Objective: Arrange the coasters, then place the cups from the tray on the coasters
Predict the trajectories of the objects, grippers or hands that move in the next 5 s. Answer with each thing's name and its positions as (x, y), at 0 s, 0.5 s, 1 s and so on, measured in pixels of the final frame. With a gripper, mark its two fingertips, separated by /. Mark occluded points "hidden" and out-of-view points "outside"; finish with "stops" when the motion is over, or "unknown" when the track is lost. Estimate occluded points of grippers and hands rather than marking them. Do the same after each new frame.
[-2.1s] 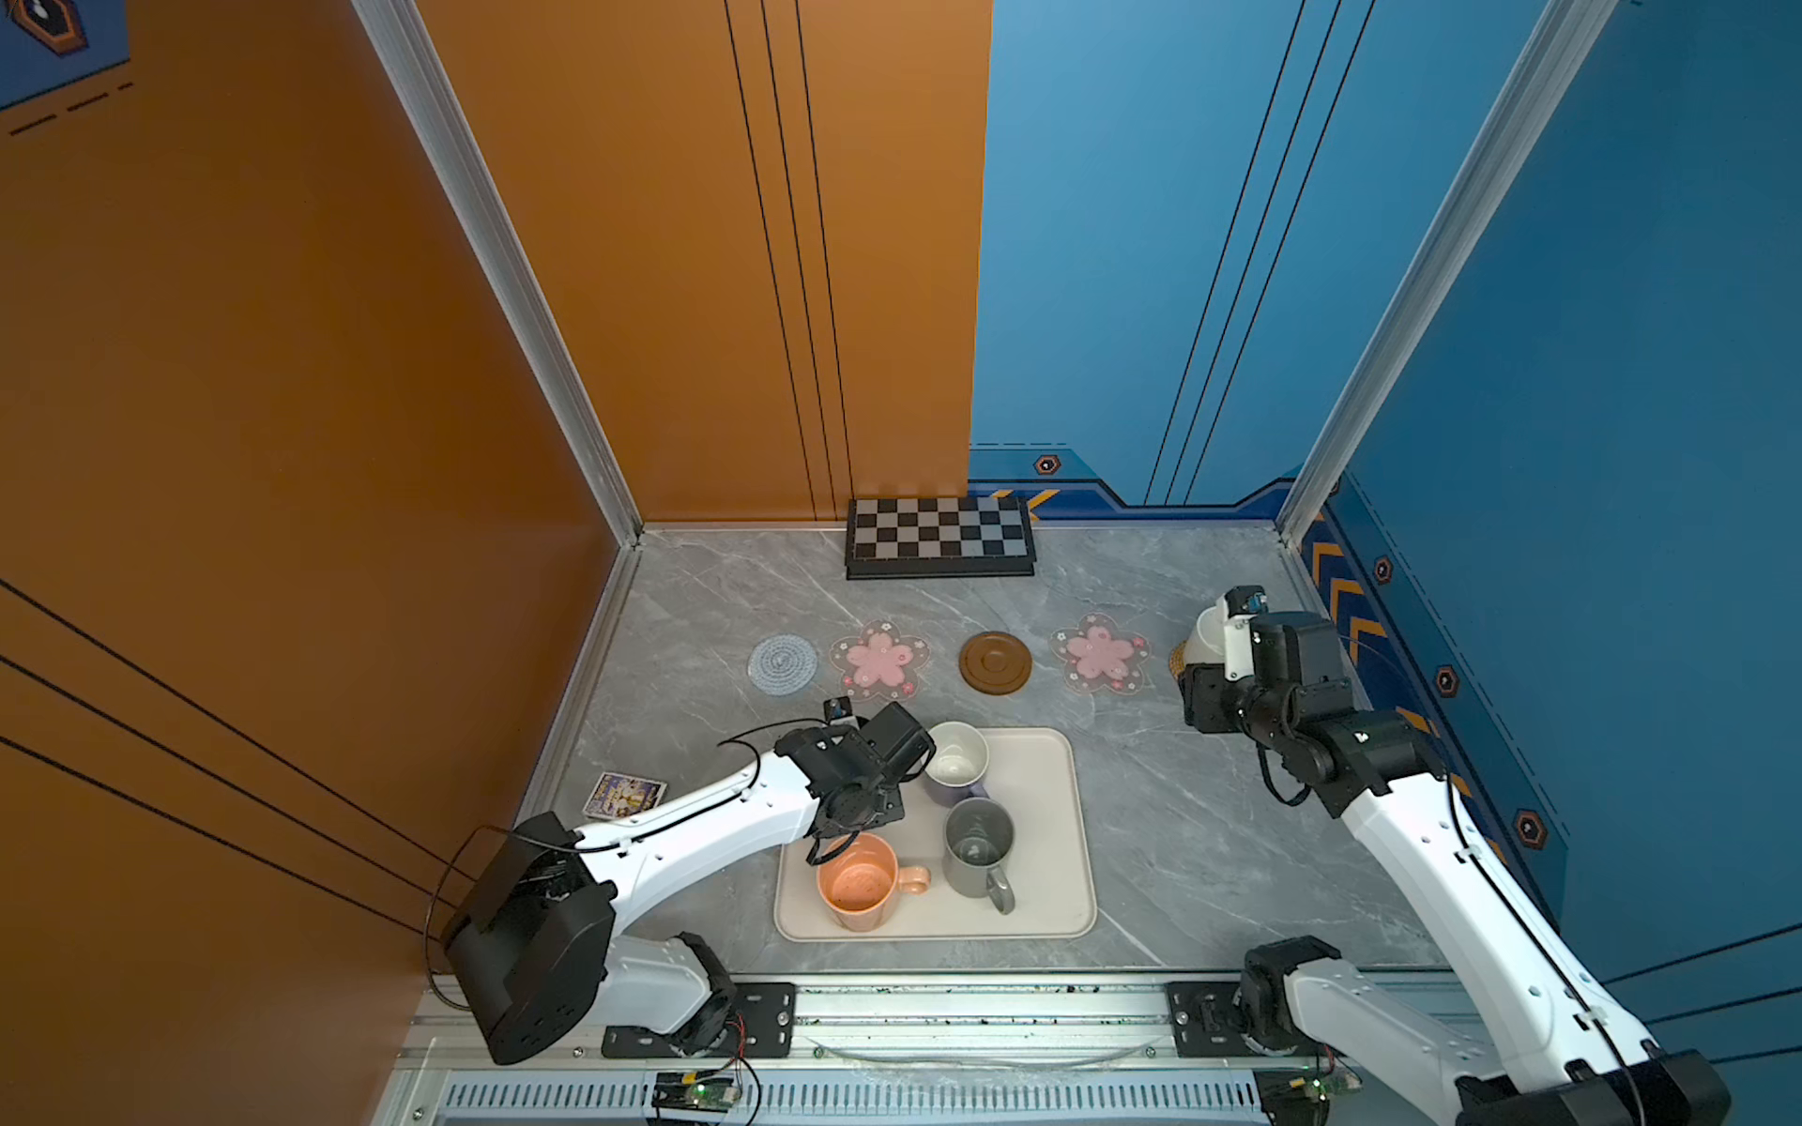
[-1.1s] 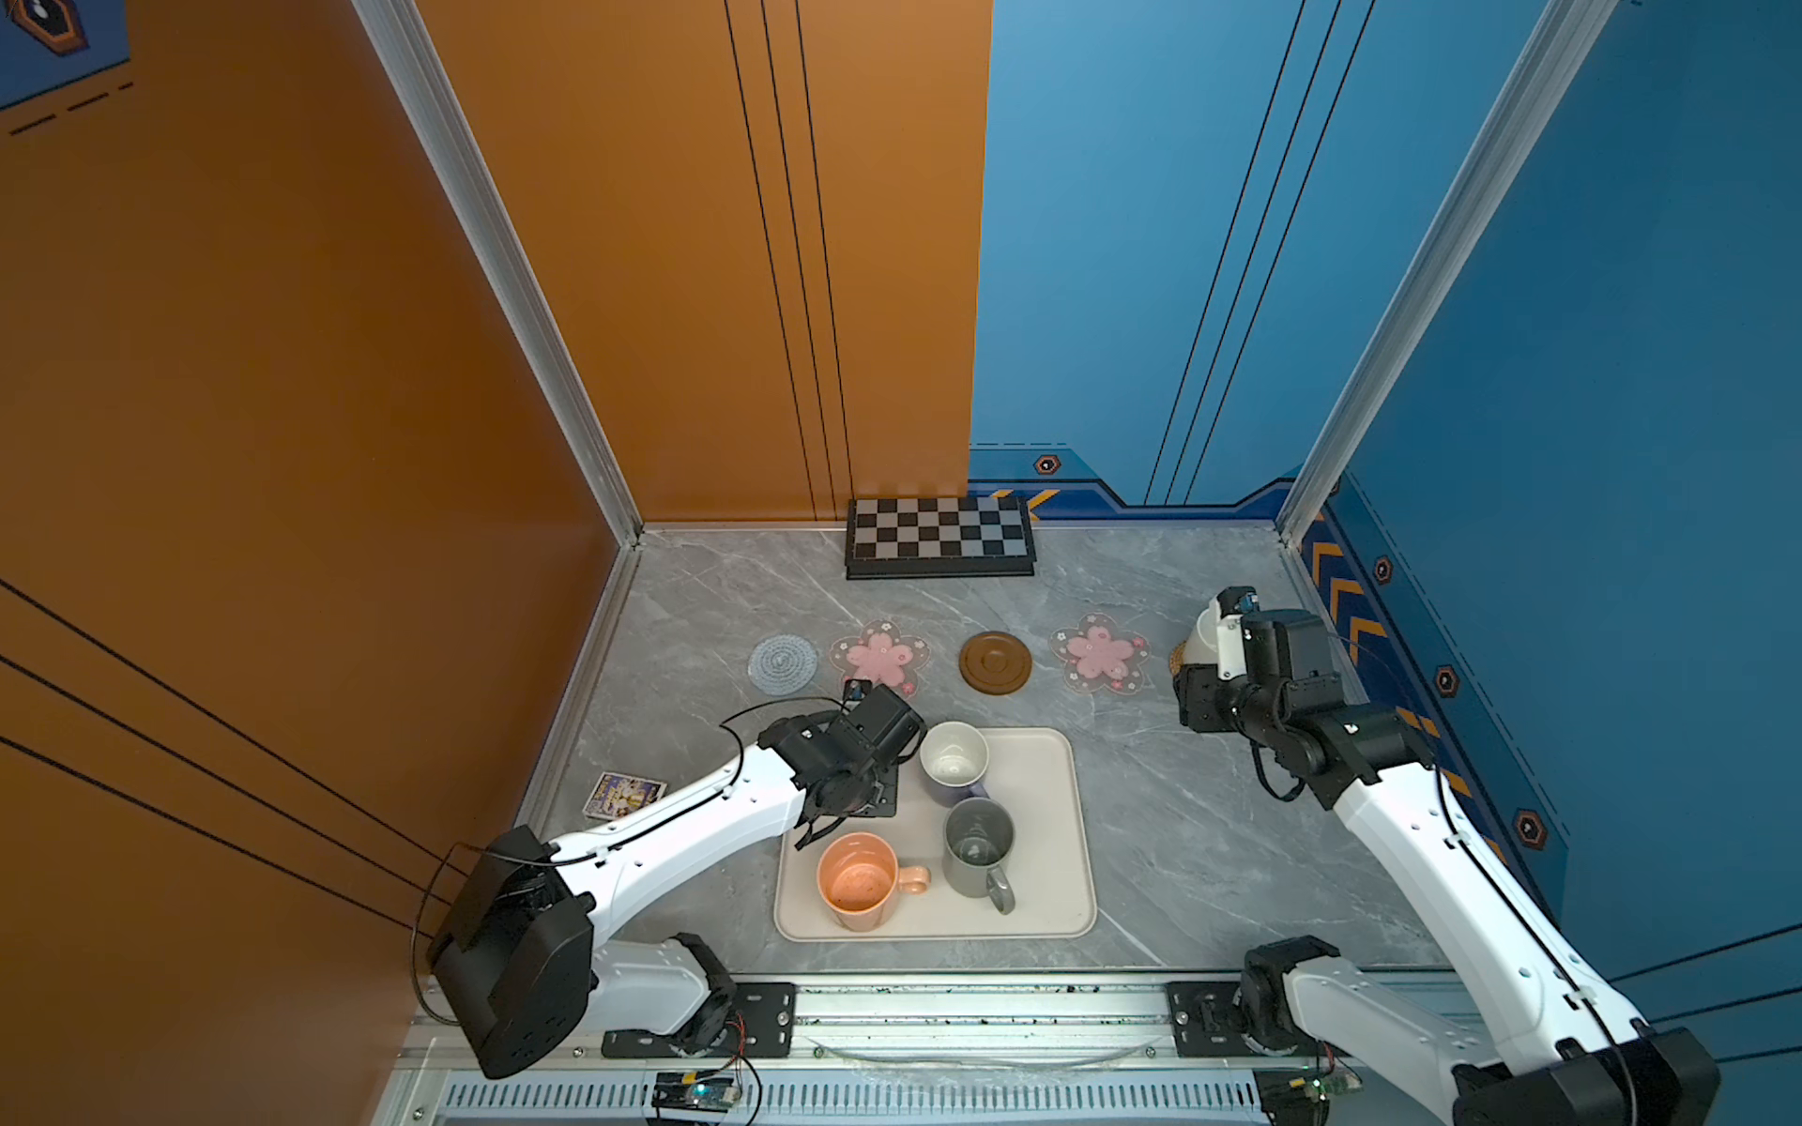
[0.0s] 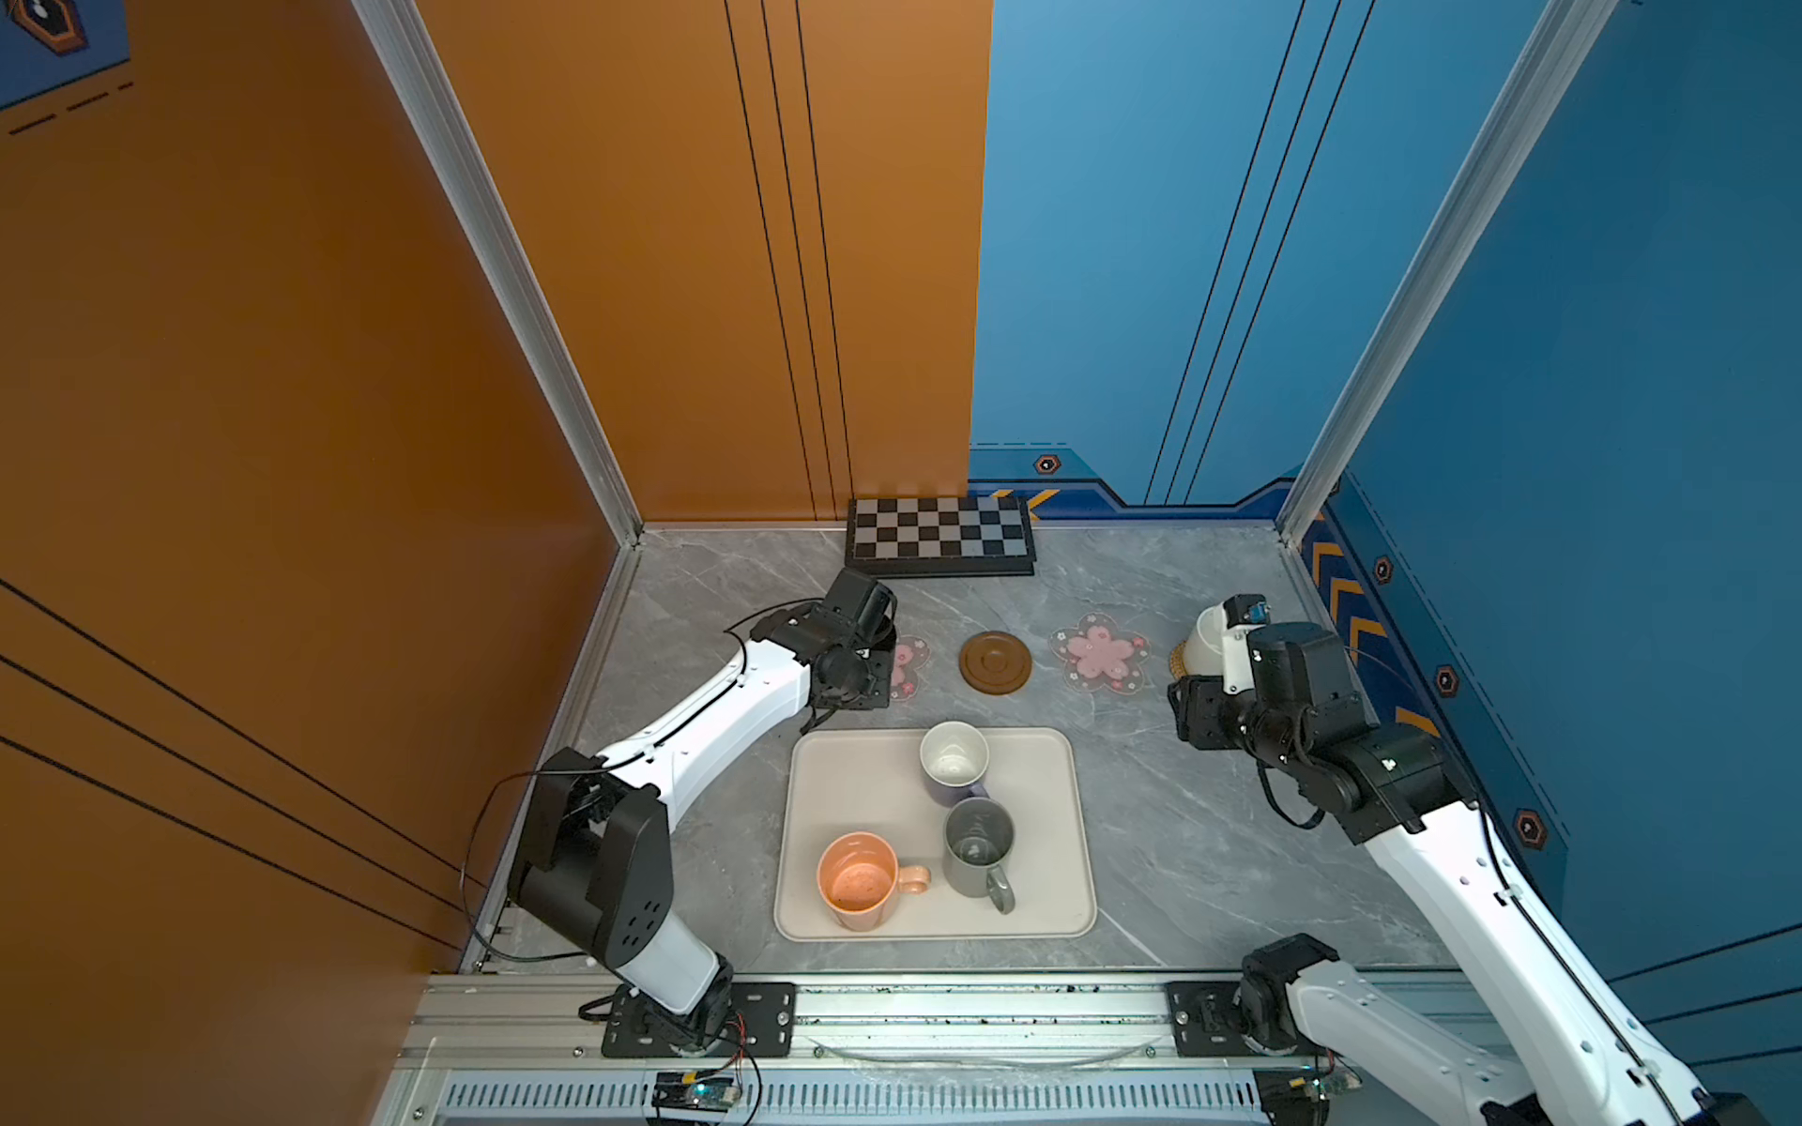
robot's left gripper: (857, 689)/(867, 690) (874, 669)/(884, 669) (878, 675)/(888, 675) (877, 669)/(887, 669) (877, 665)/(887, 665) (876, 663)/(886, 663) (874, 667)/(893, 667) (849, 664)/(915, 665) (819, 636)/(891, 651) (755, 628)/(840, 637) (727, 666)/(813, 658)
robot's right gripper: (1170, 692)/(1219, 692) (1163, 683)/(1213, 684) (1147, 689)/(1196, 688) (1141, 691)/(1191, 689) (1137, 692)/(1186, 690) (1136, 693)/(1185, 691) (1135, 697)/(1185, 695) (1142, 695)/(1194, 693) (1136, 694)/(1187, 690) (1126, 689)/(1178, 684) (1083, 737)/(1133, 722)

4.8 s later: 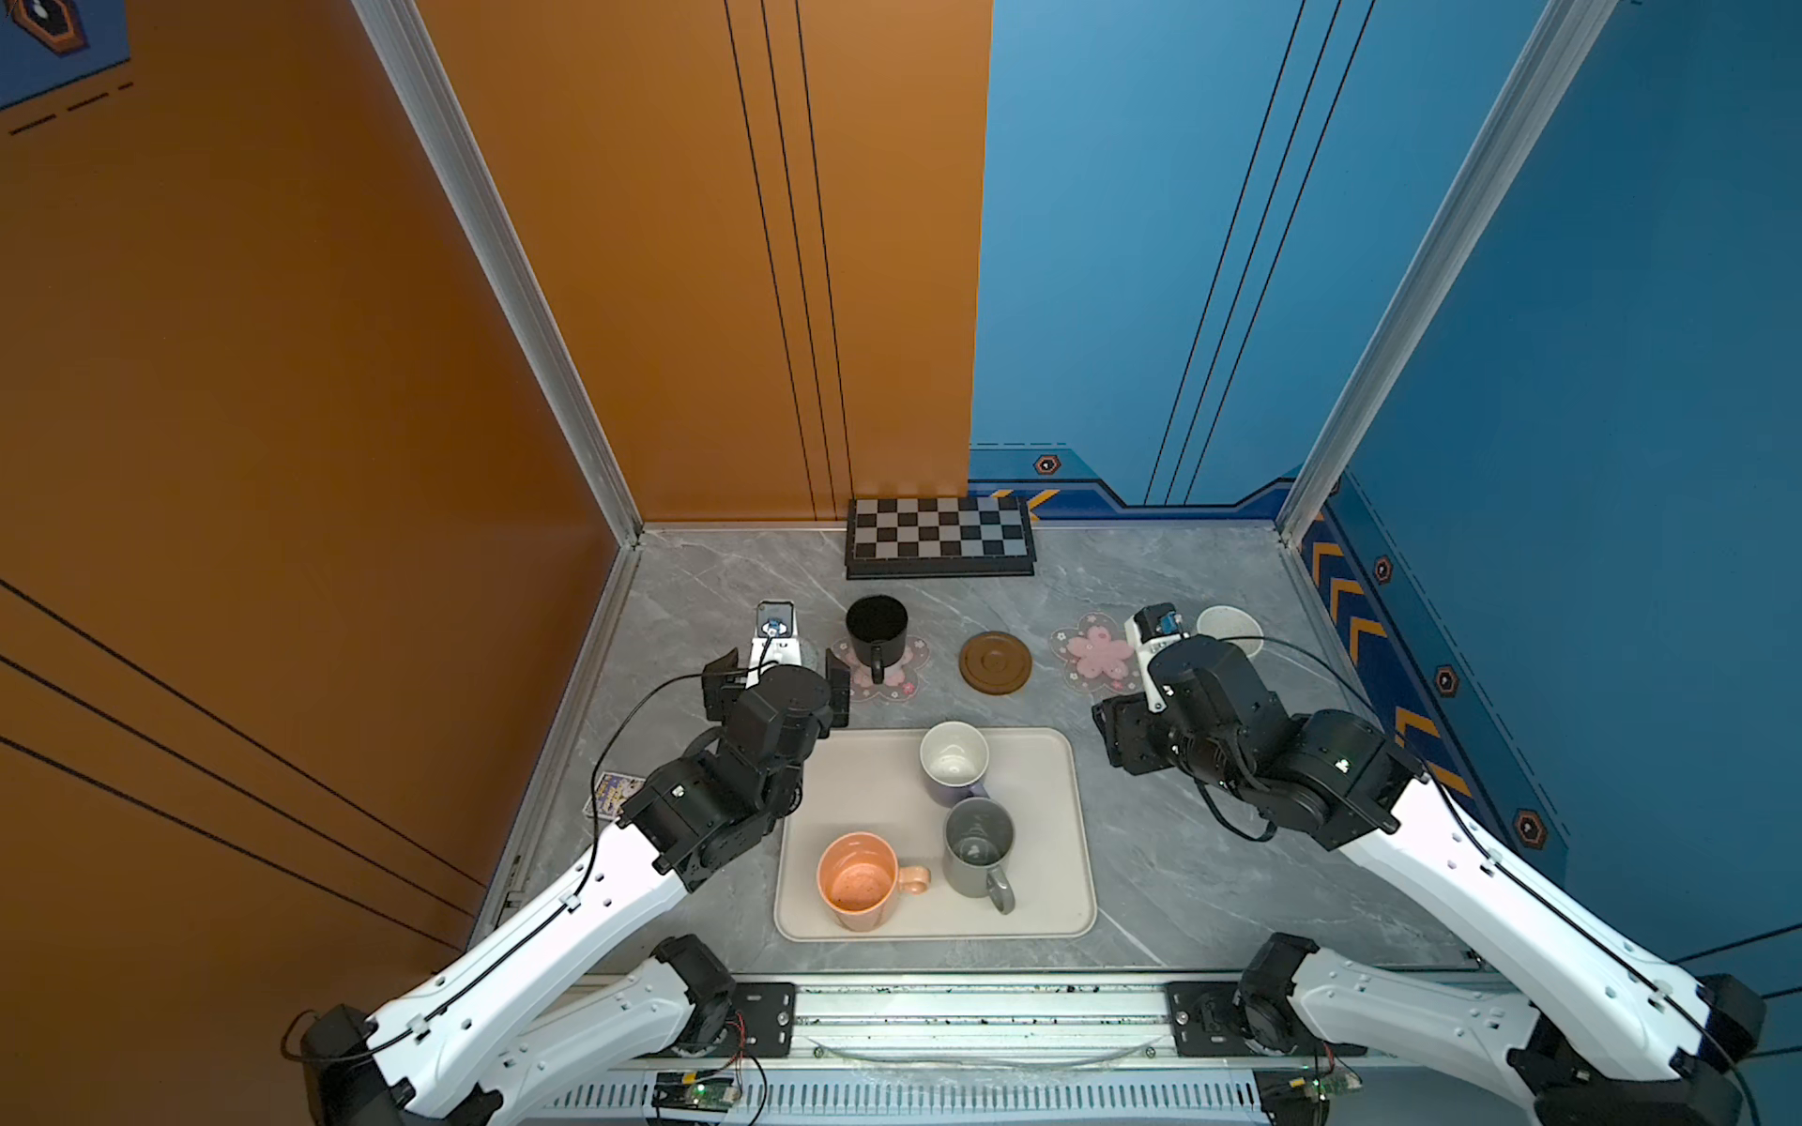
grey mug: (980, 850) (980, 850) (980, 850) (980, 850) (980, 850) (980, 850) (980, 850) (984, 848) (1002, 845) (1032, 840) (1034, 836)
robot's left gripper: (741, 654)/(827, 655) (687, 682)/(772, 655) (666, 694)/(748, 662) (695, 700)/(776, 679) (697, 712)/(776, 690) (693, 722)/(772, 699) (694, 733)/(772, 707) (700, 735)/(777, 711) stops
robot's right gripper: (1095, 713)/(1147, 703) (1064, 772)/(1113, 753) (1058, 841)/(1105, 815) (1030, 904)/(1074, 869) (998, 907)/(1038, 875) (985, 901)/(1020, 873) (993, 902)/(1015, 886) (998, 891)/(1006, 886) (1028, 882)/(1036, 877) (1054, 887)/(1062, 883) (1048, 883)/(1061, 876)

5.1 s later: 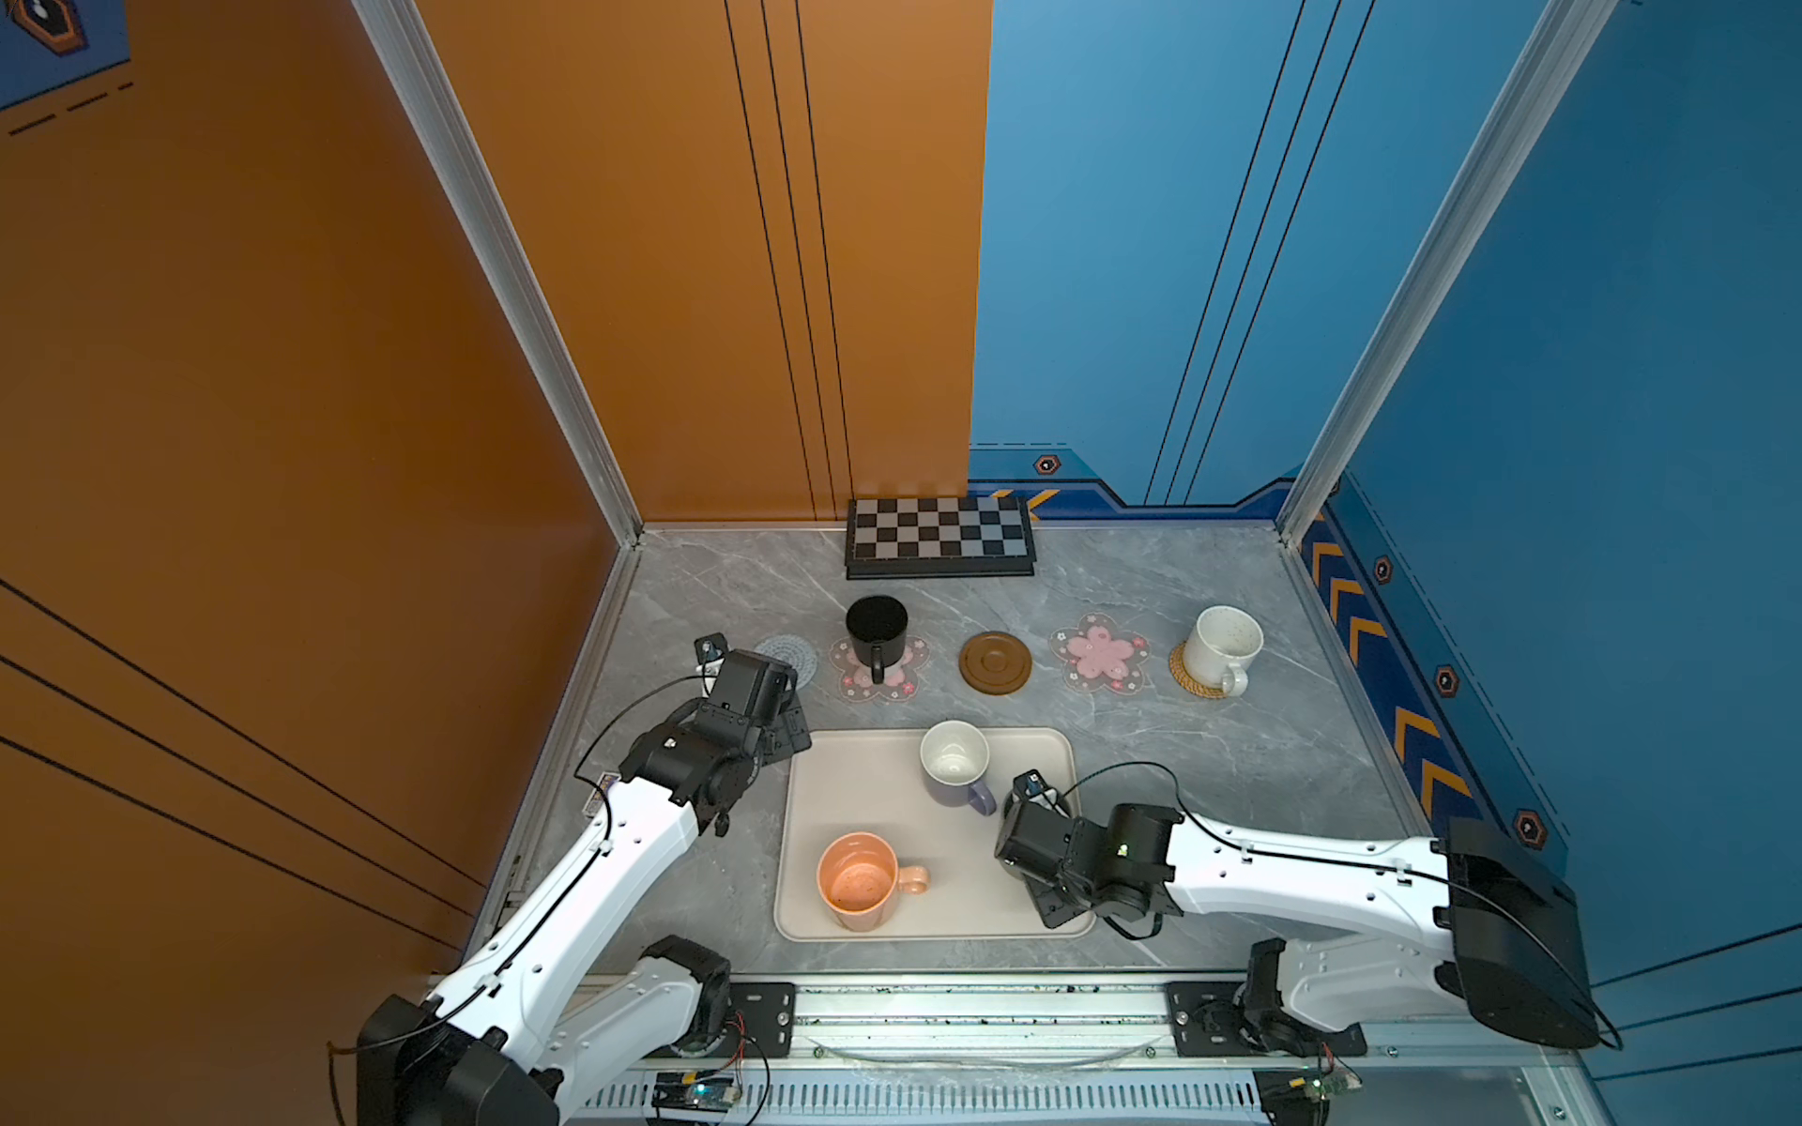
grey mug: (1033, 836) (1048, 819) (1087, 745) (1126, 670) (1132, 639) stops
robot's right gripper: (1049, 881)/(1057, 877) (1064, 862)/(1073, 858) (1110, 789)/(1118, 786) (1128, 711)/(1137, 709) (1131, 671)/(1139, 671) (1119, 658)/(1127, 658) (1114, 652)/(1122, 652) (1116, 652)/(1124, 652) (1111, 655)/(1119, 655) (1116, 665)/(1124, 665) (1119, 672)/(1126, 672)

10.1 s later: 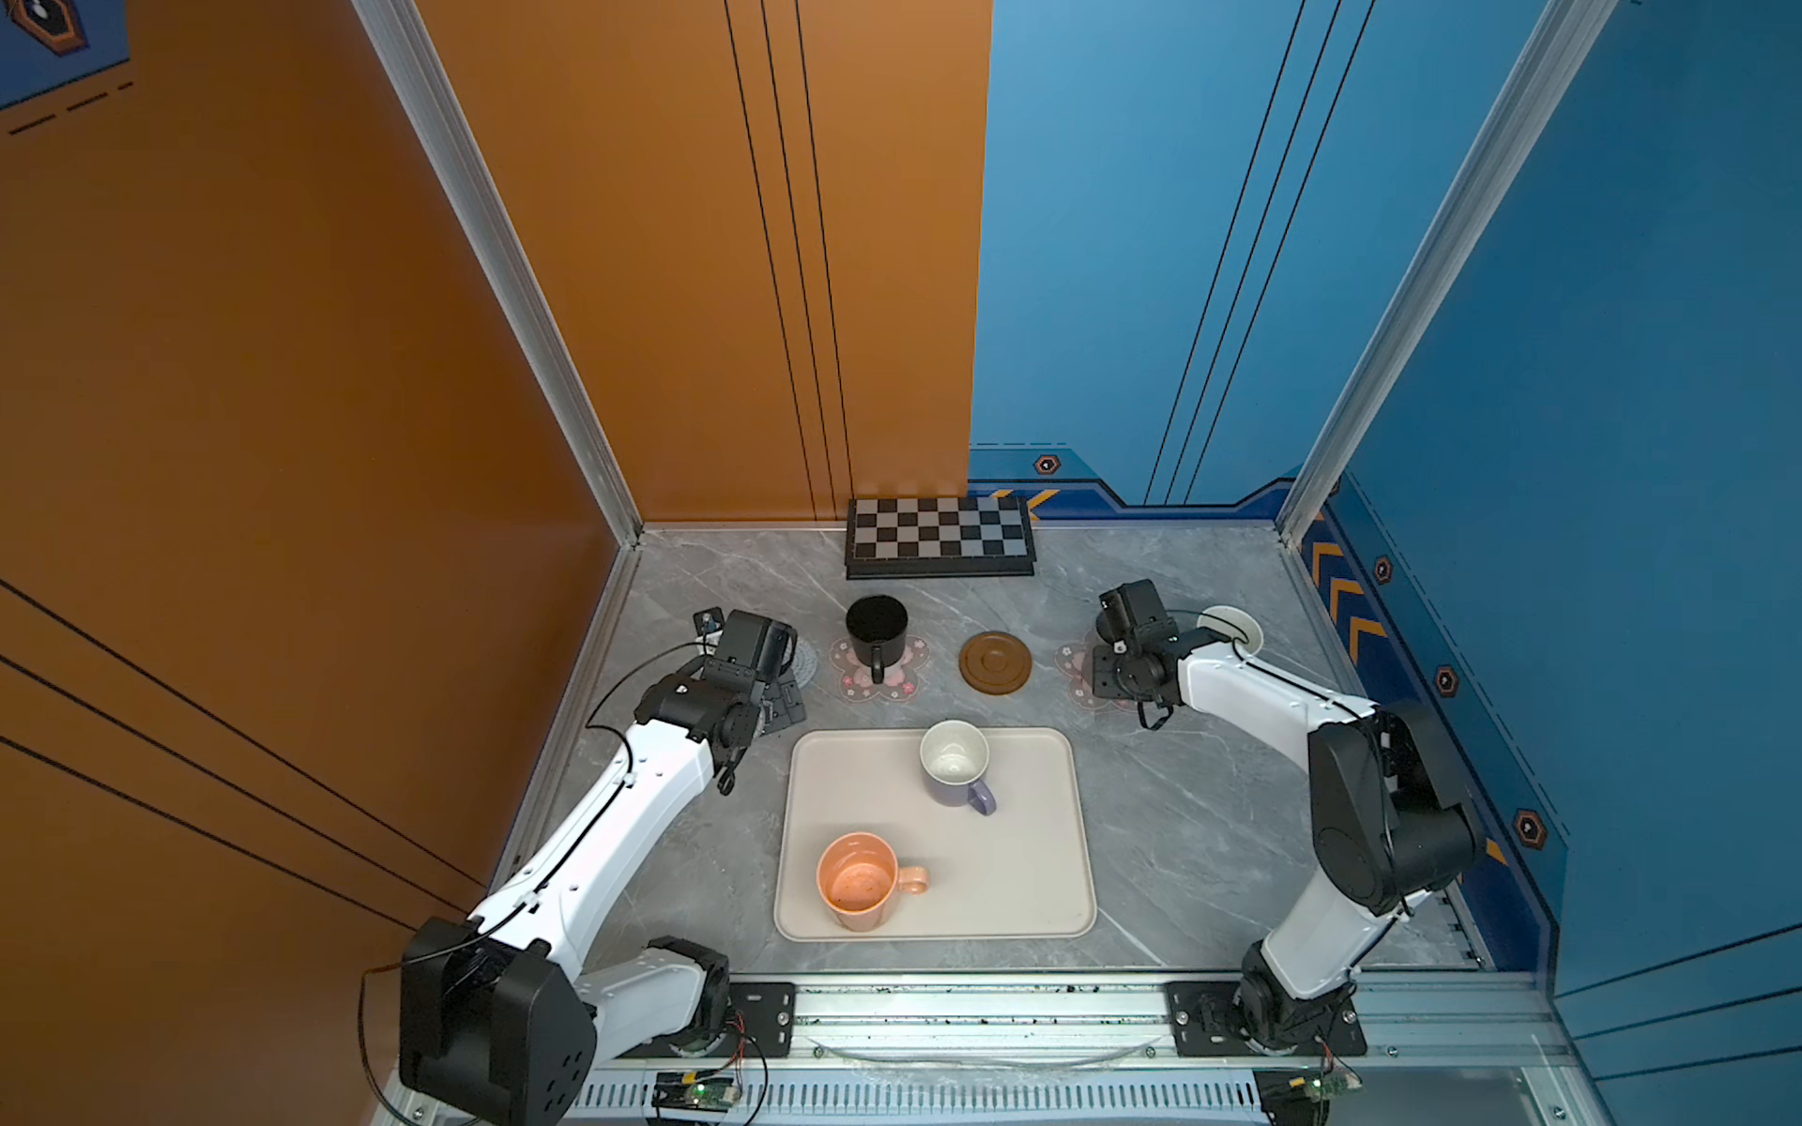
orange mug: (864, 881) (864, 881) (864, 881) (864, 881) (864, 881) (864, 881) (864, 881) (862, 876) (850, 853) hidden (847, 839)
robot's left gripper: (702, 721)/(776, 696) (702, 711)/(779, 689) (741, 733)/(822, 726) (774, 794)/(859, 792) (797, 858)/(882, 868) (796, 912)/(882, 927) (799, 915)/(880, 922) (808, 916)/(881, 919) (791, 891)/(861, 892) (807, 871)/(882, 879) (797, 877)/(873, 862)
robot's right gripper: (1105, 676)/(1133, 677) (1145, 626)/(1183, 629) (1174, 639)/(1218, 644) (1181, 666)/(1226, 671) (1178, 676)/(1223, 681) (1170, 679)/(1213, 686) (1164, 676)/(1206, 683) stops

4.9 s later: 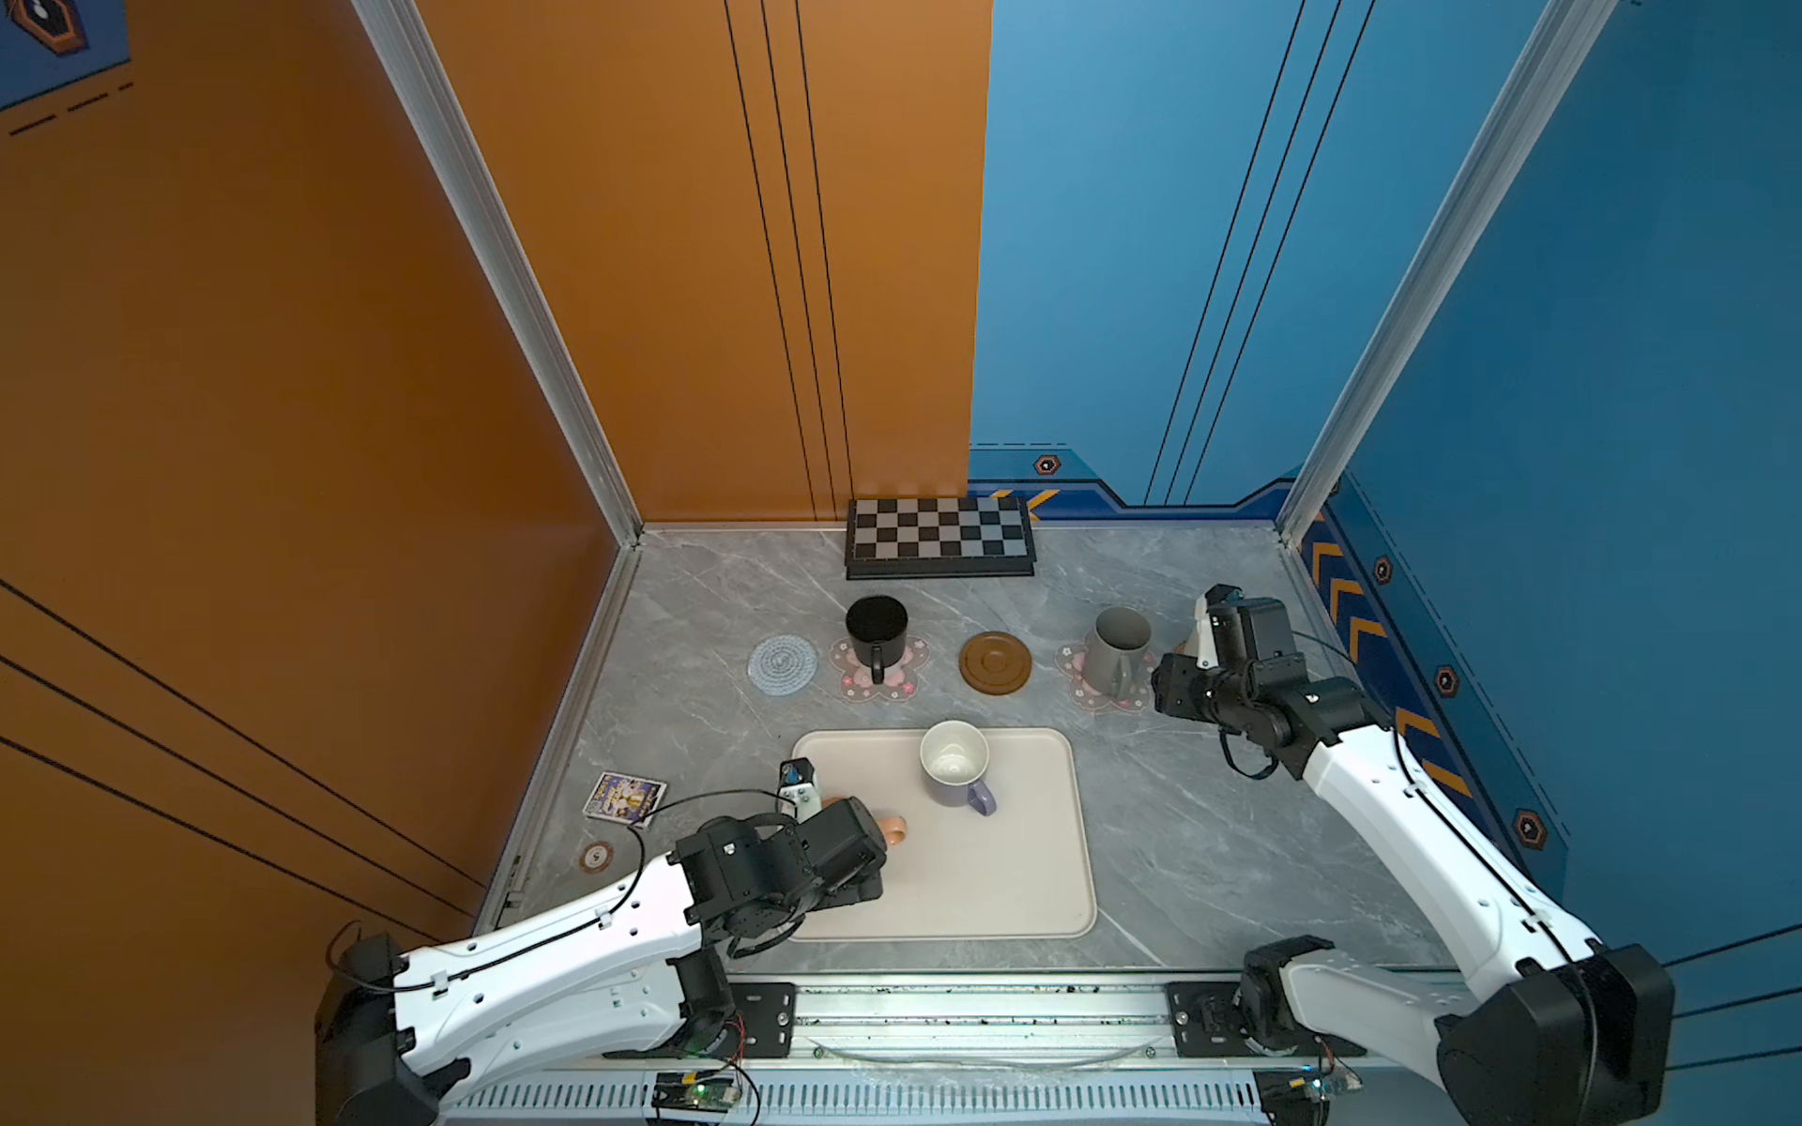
orange mug: (847, 839) hidden (867, 802) (863, 794) (864, 798) (864, 799) hidden hidden hidden hidden hidden
robot's left gripper: (793, 873)/(869, 859) (803, 874)/(877, 863) (816, 824)/(887, 841) (822, 801)/(890, 829) (814, 845)/(887, 827) (866, 855)/(909, 813) (888, 837)/(923, 786) (894, 836)/(922, 794) (852, 877)/(884, 843) (831, 861)/(859, 846) (852, 840)/(865, 838)
robot's right gripper: (1153, 679)/(1194, 686) (1157, 678)/(1197, 685) (1166, 696)/(1207, 703) (1165, 706)/(1205, 713) (1153, 709)/(1192, 715) (1145, 705)/(1184, 711) (1138, 699)/(1174, 705) (1135, 704)/(1171, 710) stops

